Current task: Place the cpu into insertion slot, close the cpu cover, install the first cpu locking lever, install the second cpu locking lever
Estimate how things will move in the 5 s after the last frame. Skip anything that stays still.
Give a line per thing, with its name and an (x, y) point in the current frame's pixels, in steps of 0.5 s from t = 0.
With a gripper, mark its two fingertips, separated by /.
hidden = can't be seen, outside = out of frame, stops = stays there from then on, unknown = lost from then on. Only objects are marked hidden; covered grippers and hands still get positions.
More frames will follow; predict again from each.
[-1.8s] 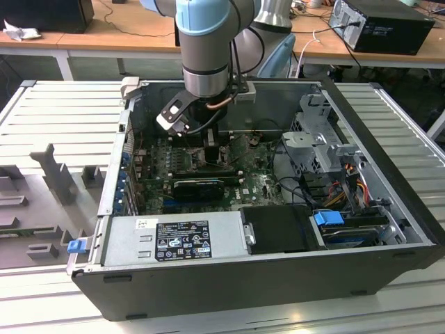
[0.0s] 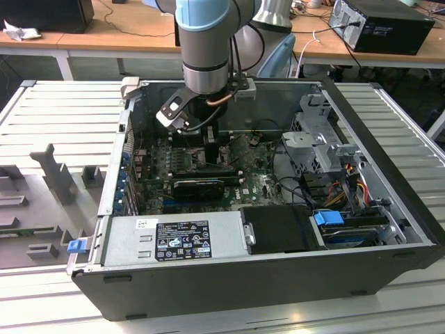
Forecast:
gripper: (211, 167)/(209, 150) (211, 156)/(210, 153) (211, 153)/(211, 153) (211, 152)/(211, 152) (215, 153)/(215, 153) (215, 149)/(215, 148) (216, 141)/(216, 141) (218, 141)/(218, 141) (220, 141)/(220, 141) stops

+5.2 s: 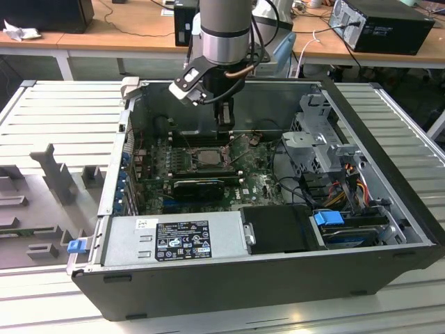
gripper: (222, 141)/(222, 140) (222, 140)/(222, 140) (222, 140)/(222, 140) (223, 139)/(223, 139) (228, 139)/(228, 139) (231, 139)/(231, 138) (233, 138)/(233, 138) (234, 138)/(234, 138) (238, 138)/(238, 138) (242, 138)/(242, 138) (246, 138)/(246, 138)

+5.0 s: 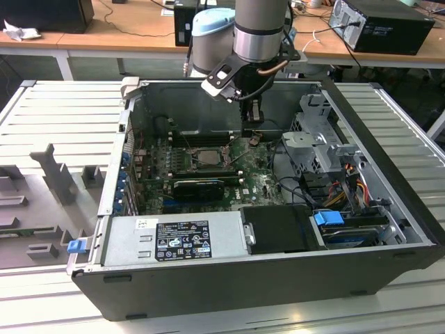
gripper: (246, 138)/(246, 138) (249, 138)/(249, 138) (252, 138)/(251, 137) (253, 139)/(253, 139) (258, 142)/(258, 141) (256, 144)/(256, 144) (254, 145)/(254, 145) (252, 145)/(252, 145) stops

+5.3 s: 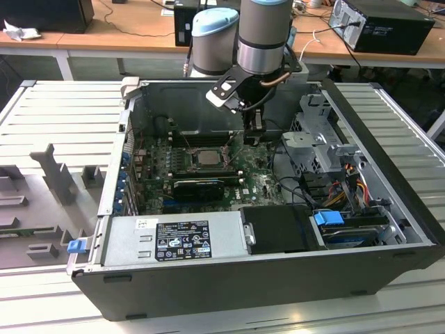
metal CPU socket cover: (234, 146) (231, 146) (228, 146) (225, 145) (222, 145) (215, 153) (210, 157) stops
gripper: (248, 145)/(248, 145) (243, 145)/(243, 145) (238, 145)/(238, 145) (235, 145)/(235, 145) (231, 146)/(231, 145) (227, 146)/(227, 146) (226, 147)/(226, 147) (224, 148)/(224, 148) (216, 149)/(216, 148) (212, 149)/(212, 148) (211, 149)/(211, 148)

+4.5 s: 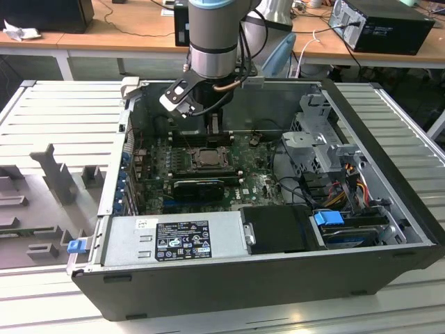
gripper: (212, 149)/(212, 148) (211, 149)/(211, 148) (211, 147)/(211, 147) (211, 143)/(211, 143) (212, 138)/(212, 138) (211, 136)/(211, 136) (211, 134)/(211, 133) stops

